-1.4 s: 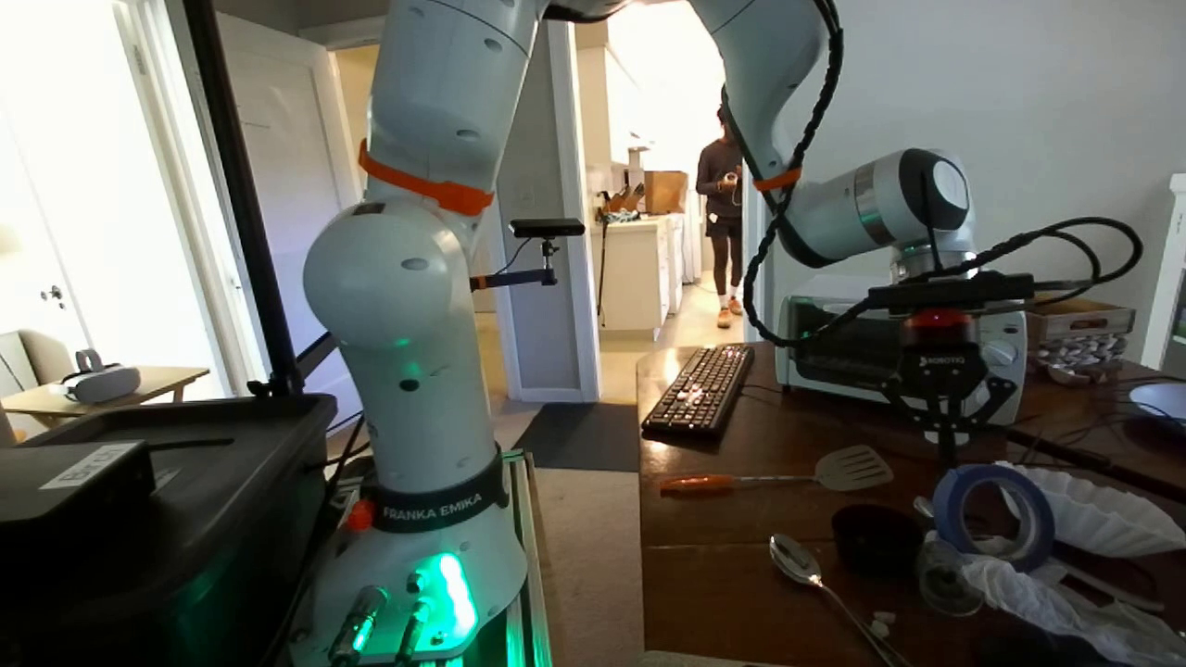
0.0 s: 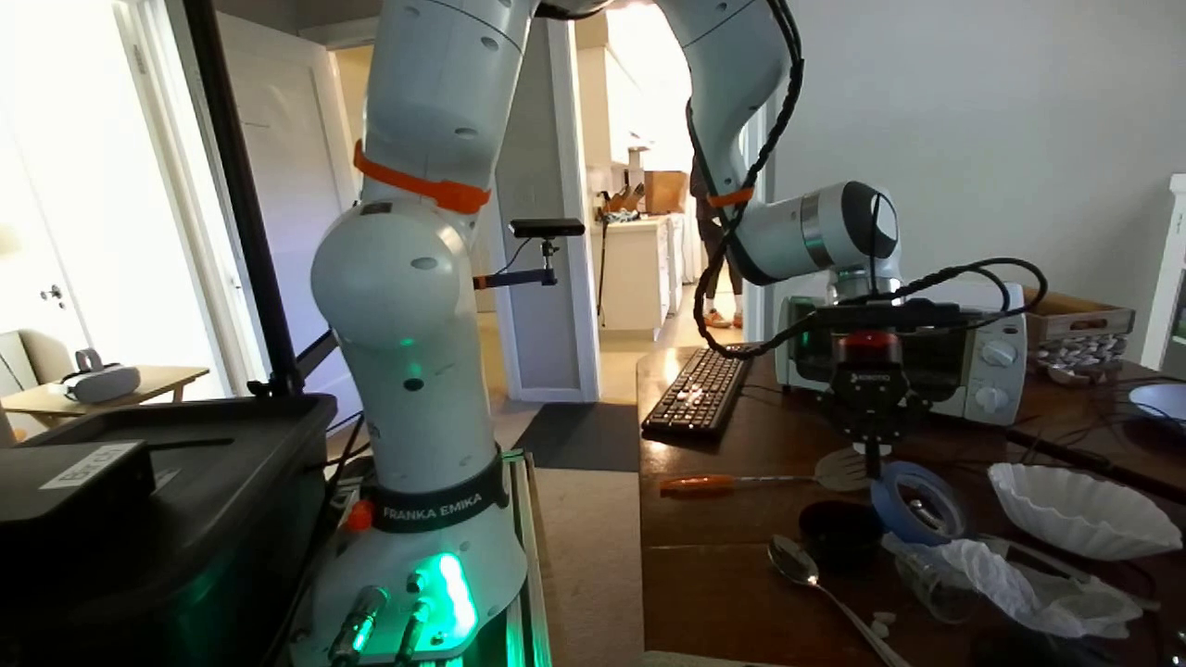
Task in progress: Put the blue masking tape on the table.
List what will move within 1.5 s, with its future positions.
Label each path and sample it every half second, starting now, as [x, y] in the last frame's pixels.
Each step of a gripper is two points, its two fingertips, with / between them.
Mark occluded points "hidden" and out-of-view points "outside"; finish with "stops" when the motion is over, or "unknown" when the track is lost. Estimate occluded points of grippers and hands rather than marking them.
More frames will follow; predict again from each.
gripper: [876, 477]/[875, 477] [870, 471]/[853, 470] [903, 426]/[839, 425] [944, 381]/[853, 373]

